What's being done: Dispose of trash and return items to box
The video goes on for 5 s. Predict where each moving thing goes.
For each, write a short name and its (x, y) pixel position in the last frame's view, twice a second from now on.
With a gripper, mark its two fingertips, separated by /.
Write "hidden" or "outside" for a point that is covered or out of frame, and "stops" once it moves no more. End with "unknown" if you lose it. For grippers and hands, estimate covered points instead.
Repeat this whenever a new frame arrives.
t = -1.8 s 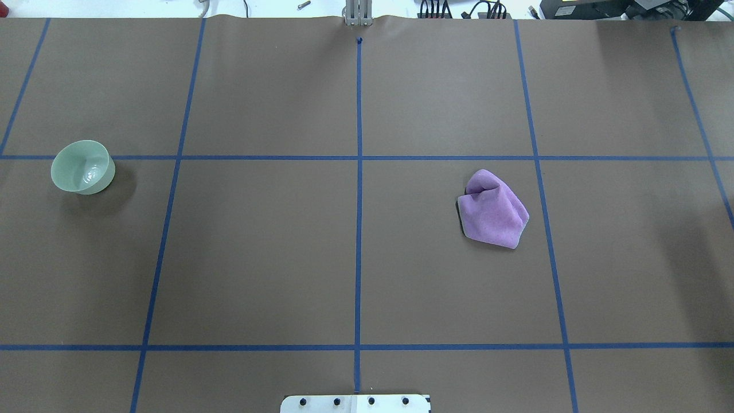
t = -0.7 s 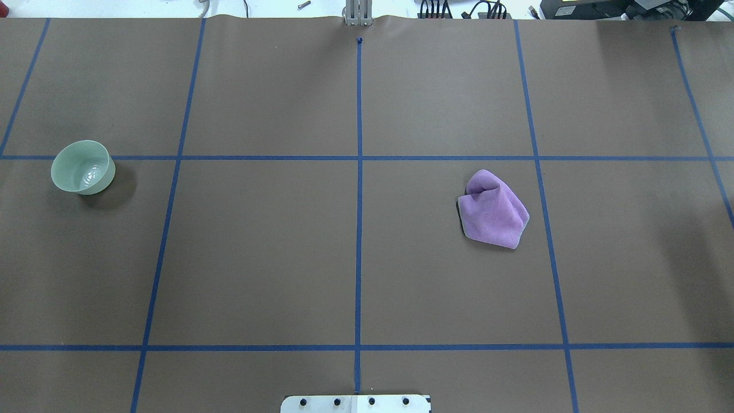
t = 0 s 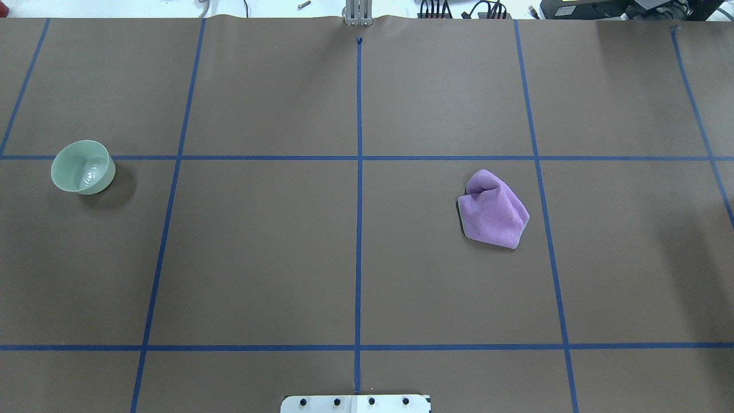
pale green bowl: (83, 168) (83, 168) (83, 168) (83, 168) (83, 168) (83, 168) (85, 168) (91, 171) (45, 160) (2, 149) hidden

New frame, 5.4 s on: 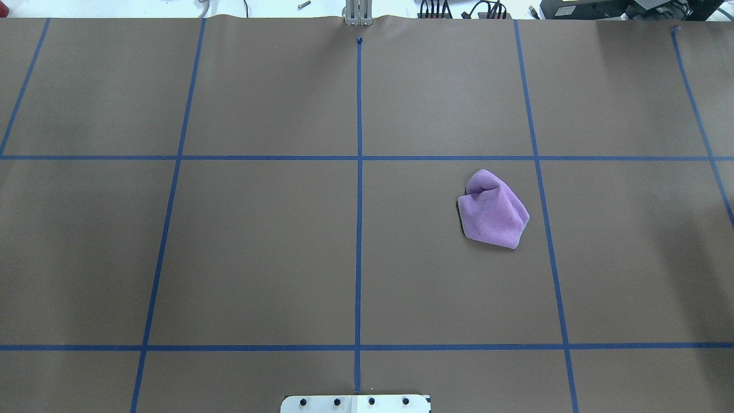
right gripper: outside outside outside outside outside outside outside (559, 126)/(556, 147) (498, 148)/(497, 164) (483, 163)/(481, 177) (479, 171)/(476, 183)

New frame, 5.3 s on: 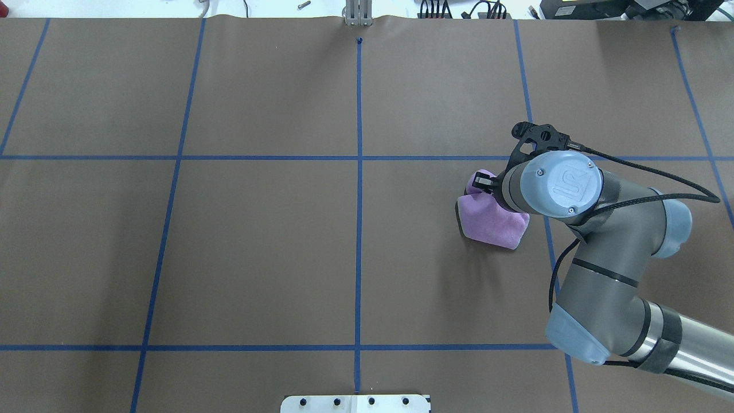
purple cloth: (493, 211) (512, 186) (593, 142) hidden hidden hidden hidden hidden hidden hidden hidden
right gripper: (477, 176)/(474, 186) (508, 149)/(507, 161) (603, 95)/(607, 114) outside outside outside outside outside outside outside outside

